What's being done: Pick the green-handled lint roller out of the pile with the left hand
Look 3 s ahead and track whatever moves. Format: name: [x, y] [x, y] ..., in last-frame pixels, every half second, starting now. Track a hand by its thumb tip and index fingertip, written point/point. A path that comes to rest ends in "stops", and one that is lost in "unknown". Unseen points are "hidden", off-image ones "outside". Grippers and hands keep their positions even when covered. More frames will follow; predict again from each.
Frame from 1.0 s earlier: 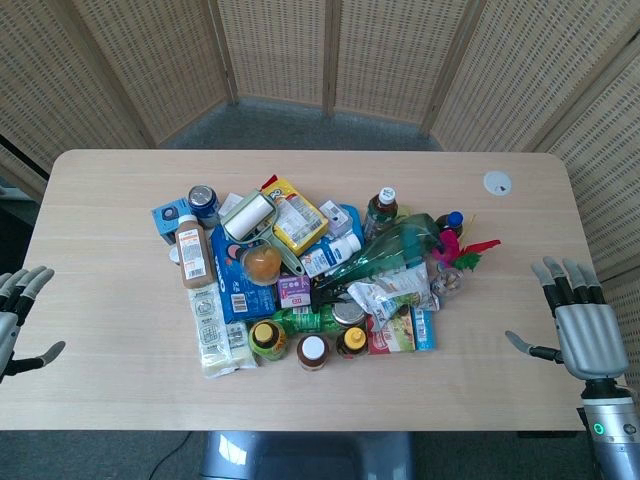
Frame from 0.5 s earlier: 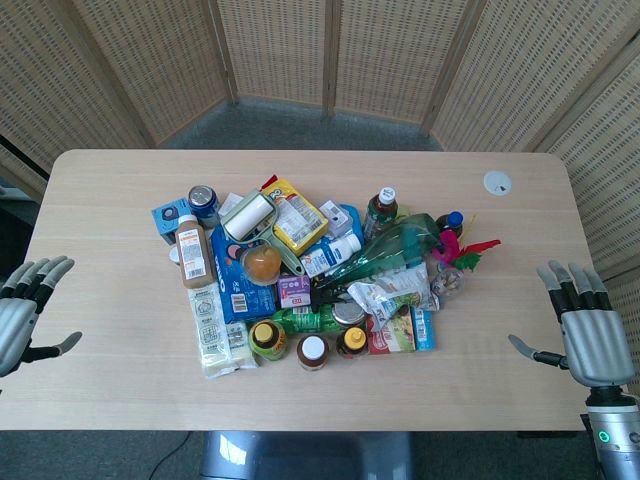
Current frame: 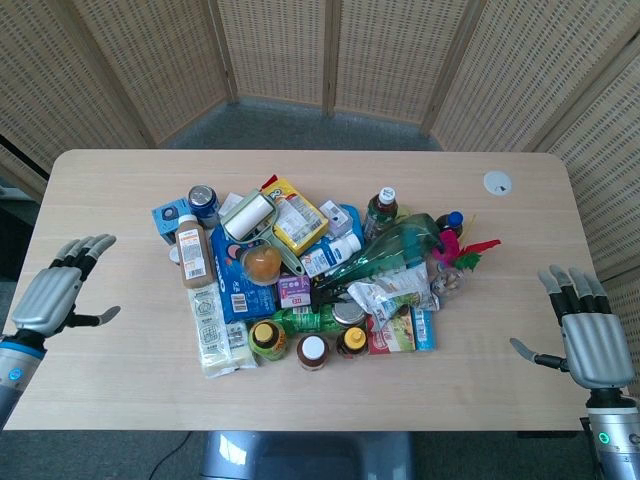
green-handled lint roller: [257, 227] [257, 227] [257, 227] [261, 228] [265, 229] [217, 227] [140, 232]
orange jelly cup: [261, 264] [261, 264] [261, 264] [262, 264] [270, 266] [284, 264] [287, 263]
left robot hand: [119, 307]/[115, 237] [192, 267]/[186, 201] [231, 250]/[220, 190] [251, 242]/[246, 191] [250, 233]/[255, 194] [191, 221]/[205, 184] [104, 234]/[127, 183]
right robot hand: [511, 339]/[539, 271] [523, 346]/[554, 280] [536, 347]/[572, 283] [553, 350]/[595, 287] [555, 351]/[596, 288] [539, 350]/[576, 286] [524, 351]/[558, 287]

